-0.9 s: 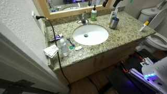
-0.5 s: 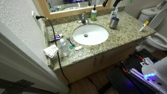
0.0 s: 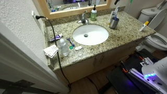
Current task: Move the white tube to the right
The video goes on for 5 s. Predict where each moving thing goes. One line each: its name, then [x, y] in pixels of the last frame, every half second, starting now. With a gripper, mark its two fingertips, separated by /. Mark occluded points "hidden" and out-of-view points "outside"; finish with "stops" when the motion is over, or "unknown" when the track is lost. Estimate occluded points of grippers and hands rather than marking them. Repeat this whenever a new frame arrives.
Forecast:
gripper: [114, 4]/[105, 1] [115, 5]/[106, 1] [117, 7]/[108, 4] [115, 15]/[107, 12] [115, 15]/[109, 11] [116, 14]/[110, 10] [116, 13]/[111, 9] [116, 14]/[111, 9] [115, 14]/[110, 10] [114, 14]/[111, 12] [113, 14]/[112, 13]

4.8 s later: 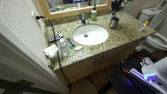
white tube with yellow cap: [112, 17] [111, 16] hidden hidden [147, 4] [145, 16] [142, 19] [140, 21] stops
gripper: [113, 14]/[112, 13] [112, 12]/[112, 12] outside outside outside [152, 8]/[152, 8] [146, 13]/[146, 13] [143, 15]/[143, 15] [142, 17]/[142, 16] [142, 18]/[141, 17] [148, 11]/[146, 7]

